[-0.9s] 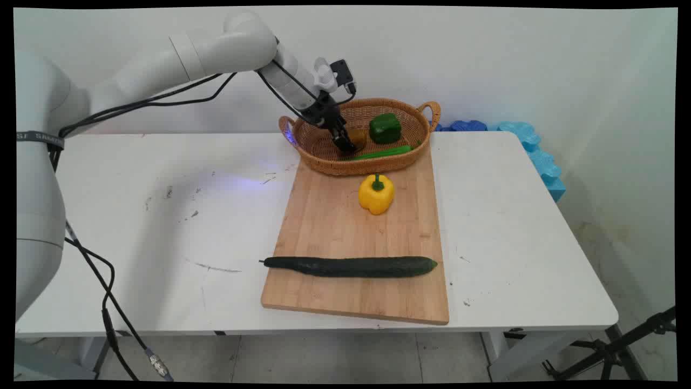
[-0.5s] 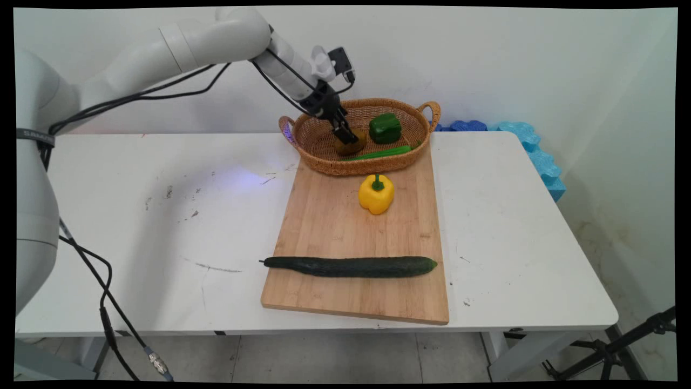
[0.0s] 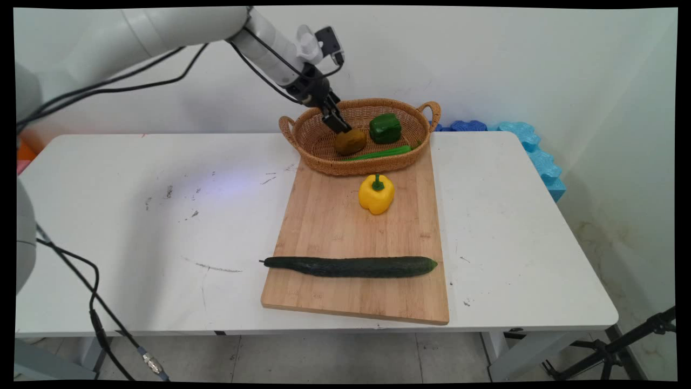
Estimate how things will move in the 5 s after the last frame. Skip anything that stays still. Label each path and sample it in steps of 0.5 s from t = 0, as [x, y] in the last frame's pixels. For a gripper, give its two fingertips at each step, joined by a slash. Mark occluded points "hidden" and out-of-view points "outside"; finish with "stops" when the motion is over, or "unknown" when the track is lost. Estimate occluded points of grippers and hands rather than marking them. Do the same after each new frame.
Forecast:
long dark green cucumber: [352, 267] [352, 267] [352, 267] [352, 267] [352, 267] [352, 267] [356, 261] [361, 260] [367, 245] [373, 210] [374, 166]
black robot gripper: [344, 132]/[339, 102] [332, 139]/[327, 107] [324, 177]/[321, 141] [325, 217]/[325, 177] [336, 252]/[339, 210] [339, 272]/[347, 229] [344, 269]/[352, 249] [350, 267]/[358, 250] [357, 252]/[364, 235] [363, 218]/[370, 201] [367, 174]/[372, 158]

